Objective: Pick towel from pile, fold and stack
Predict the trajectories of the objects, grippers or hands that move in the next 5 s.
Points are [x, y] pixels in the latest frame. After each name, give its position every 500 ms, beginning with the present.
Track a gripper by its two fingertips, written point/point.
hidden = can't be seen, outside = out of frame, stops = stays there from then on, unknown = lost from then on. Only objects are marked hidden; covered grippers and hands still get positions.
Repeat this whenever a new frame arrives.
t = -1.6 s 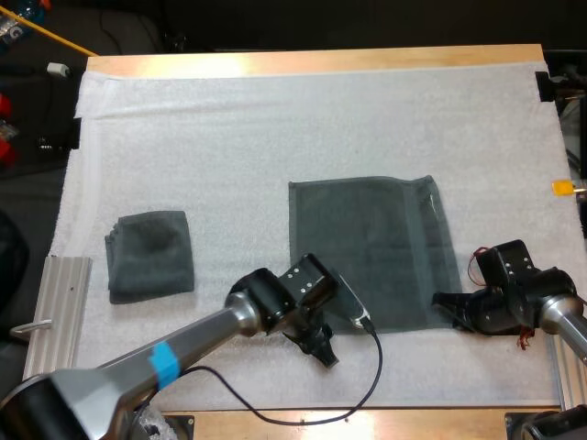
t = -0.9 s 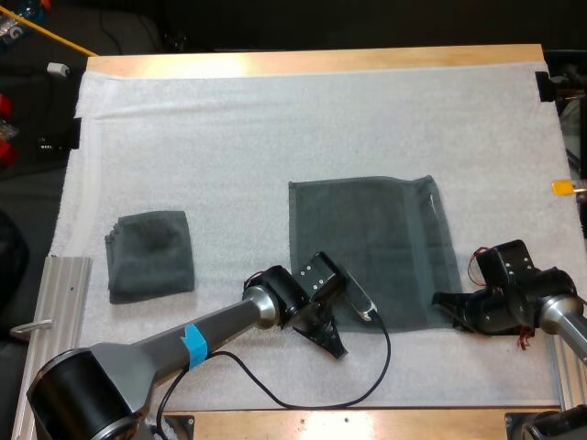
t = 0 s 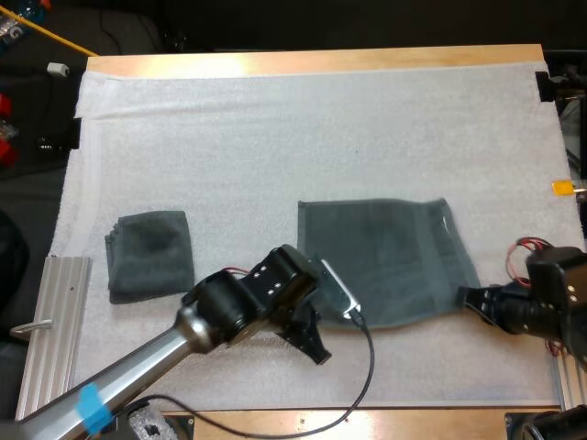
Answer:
robot's left gripper: [324, 313]/[325, 314] [319, 297]/[319, 297] [316, 244]/[317, 245] [325, 238]/[325, 238] [312, 216]/[342, 230] [296, 219]/[329, 233] [261, 271]/[292, 280] [255, 280]/[286, 288] stops
robot's right gripper: [474, 296]/[476, 296] [472, 300]/[473, 300] [451, 255]/[453, 256] [453, 245]/[455, 246] [424, 212]/[453, 220] [447, 244]/[483, 238] [471, 288]/[510, 279] [473, 270]/[513, 263] [458, 268]/[494, 261] [449, 270]/[477, 271] [447, 276]/[452, 278]

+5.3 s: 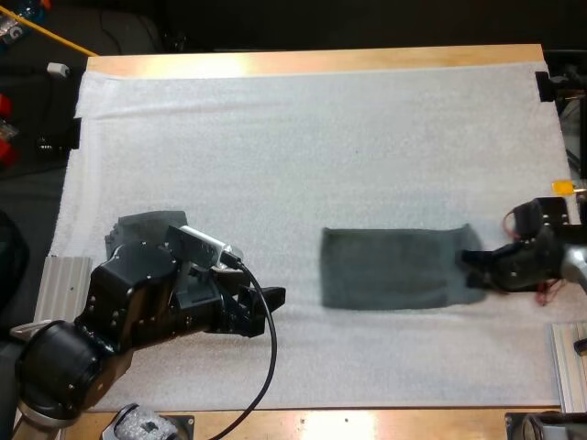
robot's left gripper: [254, 282]/[285, 290] [256, 298]/[287, 303] [263, 306]/[292, 312] [263, 306]/[292, 312] [263, 306]/[292, 312] [263, 306]/[292, 312] [263, 306]/[292, 313] [266, 301]/[295, 309] [306, 275]/[340, 280] [344, 273]/[379, 275] [363, 281]/[395, 276]
robot's right gripper: [477, 278]/[478, 278] [504, 272]/[505, 271] [417, 267]/[418, 267] [375, 275]/[405, 276] [343, 282]/[373, 281] [338, 272]/[367, 269] [379, 262]/[412, 255] [434, 315]/[479, 296] [441, 326]/[487, 298] [446, 319]/[495, 292] [446, 319]/[495, 292]

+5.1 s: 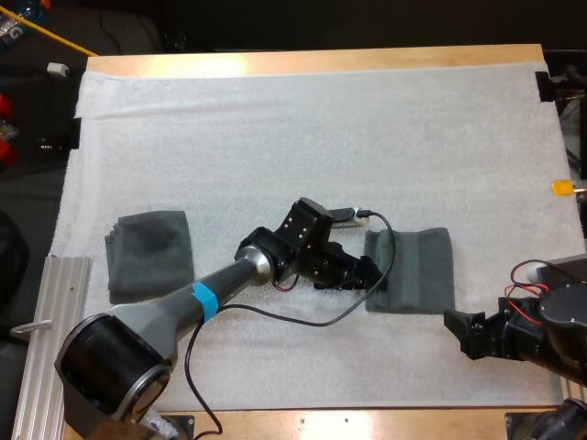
dark gray striped towel: [410, 271] [410, 271] [410, 271] [411, 271] [411, 271] [411, 271] [414, 271] [390, 261] [285, 219] [208, 209] [177, 232]
robot's left gripper: [366, 284]/[397, 277] [375, 286]/[404, 272] [382, 290]/[412, 272] [388, 295]/[409, 283] [379, 293]/[405, 285] [374, 284]/[408, 284] [395, 293]/[430, 296] [396, 289]/[399, 290] [294, 222]/[297, 223] [193, 207]/[197, 208] [151, 247]/[154, 248]

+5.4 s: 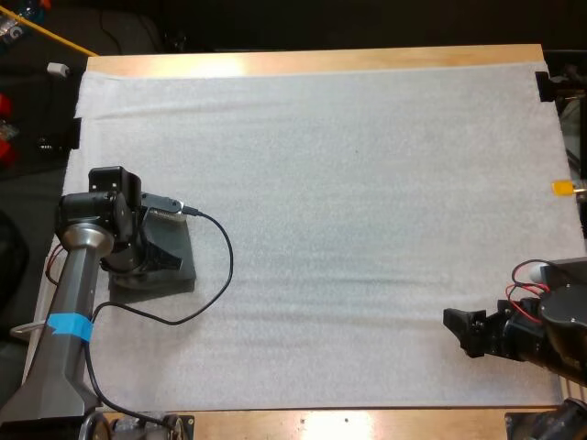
robot's left gripper: [132, 254]/[144, 255] [103, 247]/[147, 246] [129, 266]/[167, 256] [131, 250]/[169, 239] [130, 207]/[164, 195] [145, 222]/[177, 209] [127, 191]/[162, 178] [121, 201]/[161, 192] [142, 223]/[186, 223] [135, 235]/[180, 238] [140, 307]/[184, 312]
robot's right gripper: [446, 318]/[495, 294] [423, 314]/[465, 284] [411, 323]/[446, 288] [410, 320]/[445, 287] [410, 320]/[445, 288] [410, 320]/[445, 288] [411, 318]/[446, 287] [404, 271]/[450, 242] [463, 216]/[518, 200] [535, 246]/outside [548, 299]/outside

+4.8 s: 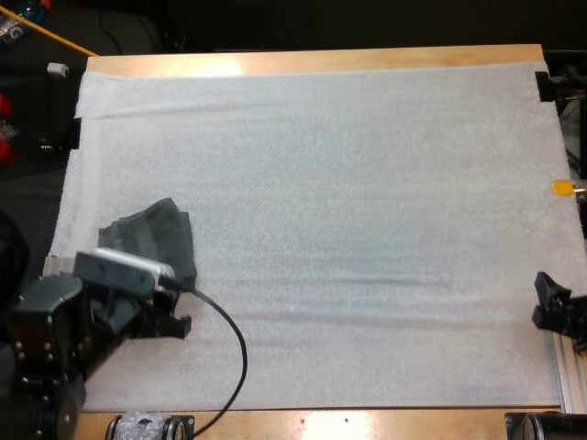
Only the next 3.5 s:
robot's left gripper: [135, 267]/[180, 272] [135, 347]/[179, 354] [127, 380]/[173, 390] [110, 341]/[161, 354] [132, 314]/[178, 326] [143, 314]/[186, 324] stops
robot's right gripper: [541, 283]/outside [559, 326]/outside [557, 357]/outside [559, 320]/outside [544, 310]/outside [531, 312]/outside stops

